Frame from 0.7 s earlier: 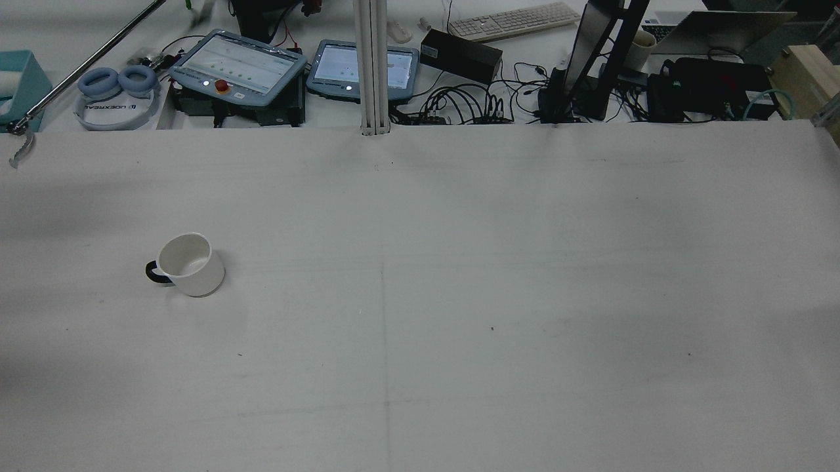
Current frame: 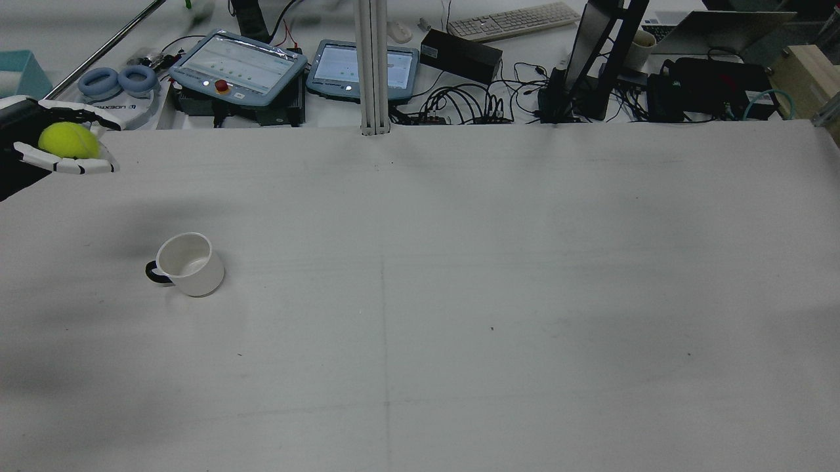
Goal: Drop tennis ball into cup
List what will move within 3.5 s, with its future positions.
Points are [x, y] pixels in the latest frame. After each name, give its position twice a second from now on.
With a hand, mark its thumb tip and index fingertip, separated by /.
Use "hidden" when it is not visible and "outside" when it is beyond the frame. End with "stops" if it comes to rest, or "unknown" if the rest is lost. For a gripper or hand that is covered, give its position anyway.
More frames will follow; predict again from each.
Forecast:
yellow tennis ball: [70, 146] [135, 184] [168, 204] [164, 206] [179, 241] [189, 264] stops
robot hand: [114, 167]/[123, 126] [172, 202]/[186, 166] [201, 221]/[218, 185] [194, 217]/[209, 163] [192, 217]/[208, 151] [160, 163]/[172, 85] [133, 114]/[139, 28] outside

